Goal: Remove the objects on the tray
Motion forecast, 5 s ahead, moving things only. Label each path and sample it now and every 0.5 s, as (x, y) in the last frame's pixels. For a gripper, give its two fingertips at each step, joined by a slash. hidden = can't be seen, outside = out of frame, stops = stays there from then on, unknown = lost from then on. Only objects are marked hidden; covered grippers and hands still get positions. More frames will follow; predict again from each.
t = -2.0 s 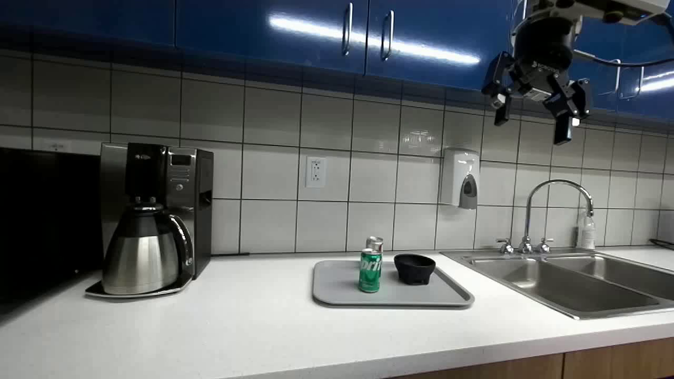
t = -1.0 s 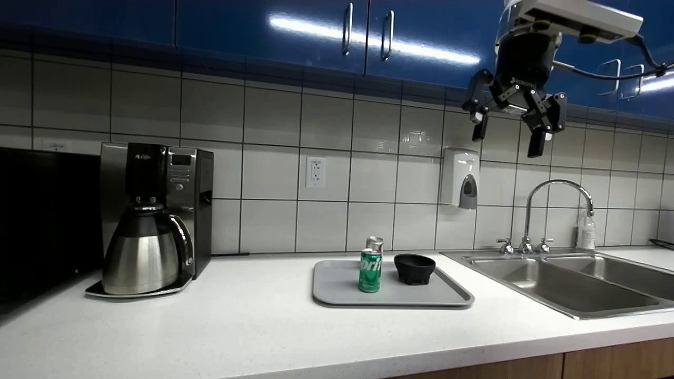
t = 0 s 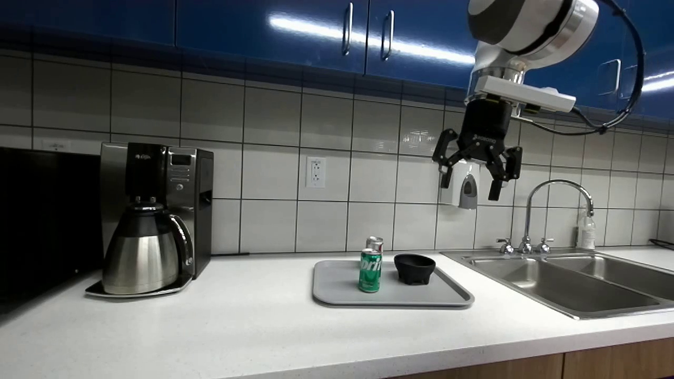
gripper: (491, 200)/(447, 189) (475, 215)/(434, 209) (456, 217)/(417, 213) (454, 218)/(416, 214) (444, 228)/(408, 225) (429, 240)/(394, 238) (413, 245)/(380, 243) (403, 248)/(371, 248) (398, 255)/(367, 256) (392, 258)/(362, 260) (388, 260)/(359, 263)

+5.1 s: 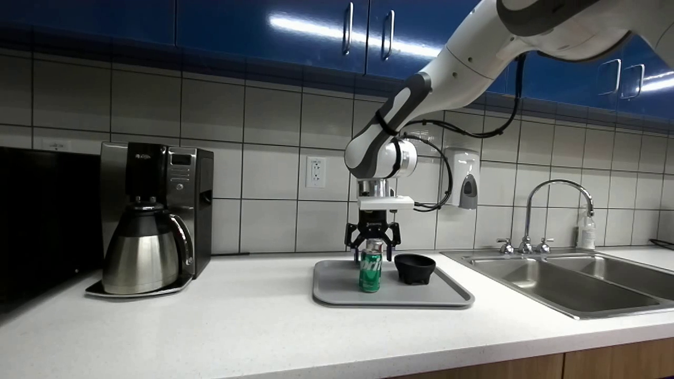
green Sprite can: (370, 271) (369, 268) (368, 266) (366, 264) (361, 260) (356, 257) (343, 254) (328, 254) (309, 256) (288, 257) (279, 265)
gripper: (388, 260)/(358, 263) (382, 264)/(363, 266) (381, 262)/(362, 264) (379, 257)/(359, 259) (376, 252)/(357, 254) (368, 249)/(349, 252) (356, 247)/(337, 250) (339, 245)/(320, 249) (321, 247)/(302, 252) (300, 249)/(279, 254) (292, 257)/(269, 263)

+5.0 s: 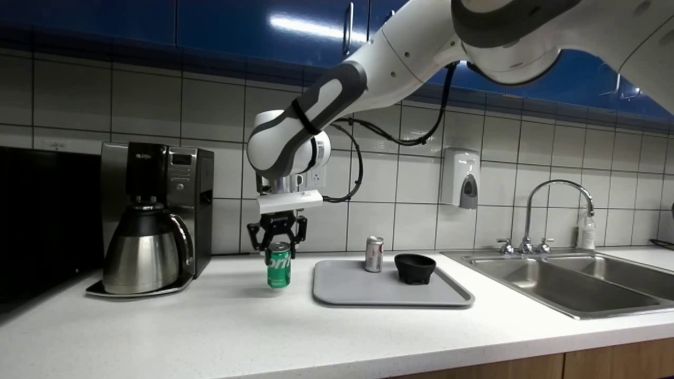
gripper: (292, 257)/(269, 263) (291, 258)/(269, 264) (291, 256)/(270, 262) (292, 257)/(270, 263) (292, 258)/(269, 263) (291, 258)/(269, 263) (296, 250)/(263, 257) (294, 248)/(261, 255) (291, 246)/(258, 251) (308, 238)/(276, 238) (305, 240)/(274, 241)

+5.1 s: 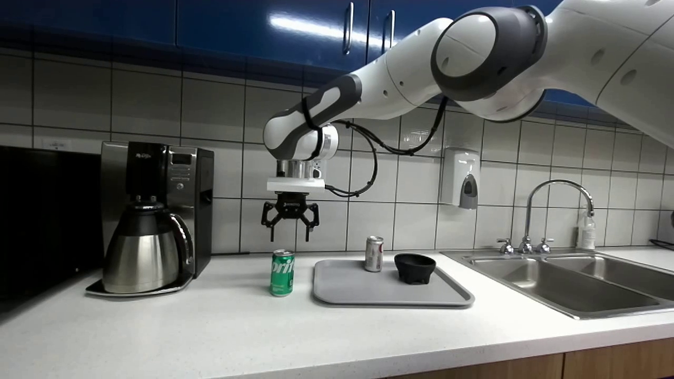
gripper: (306, 241)/(274, 241) (314, 243)/(283, 243) (323, 240)/(294, 240) (337, 232)/(308, 231) (353, 232)/(325, 232) (365, 232)/(337, 232) (374, 231)/(347, 231) (382, 234)/(355, 233) (386, 237)/(360, 237) (385, 241)/(359, 241) (387, 242)/(361, 242)

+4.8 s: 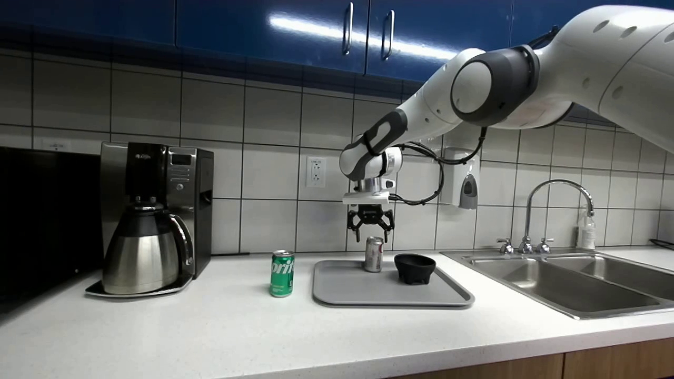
silver soda can: (374, 254) (374, 254) (374, 254) (372, 253) (370, 252) (369, 250) (369, 248) (370, 246) (372, 242) (376, 238) (379, 236)
gripper: (386, 242)/(360, 242) (388, 243)/(362, 244) (385, 246)/(359, 247) (384, 247)/(358, 248) (380, 250)/(363, 250) (380, 249)/(363, 249) (379, 245)/(362, 244) (380, 242)/(364, 242) (381, 239)/(365, 238) (386, 236)/(370, 235) (389, 234)/(373, 233)

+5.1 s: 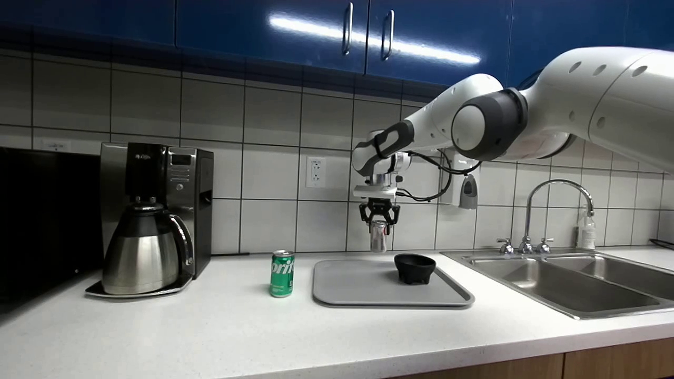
gripper: (388, 234)/(372, 233) (390, 235)/(374, 233) (390, 238)/(374, 236) (389, 242)/(374, 241) (389, 243)/(373, 242) (390, 244)/(372, 243) (393, 241)/(369, 239) (391, 239)/(367, 237) (385, 240)/(361, 238) (378, 239)/(354, 238) (366, 240)/(341, 238)

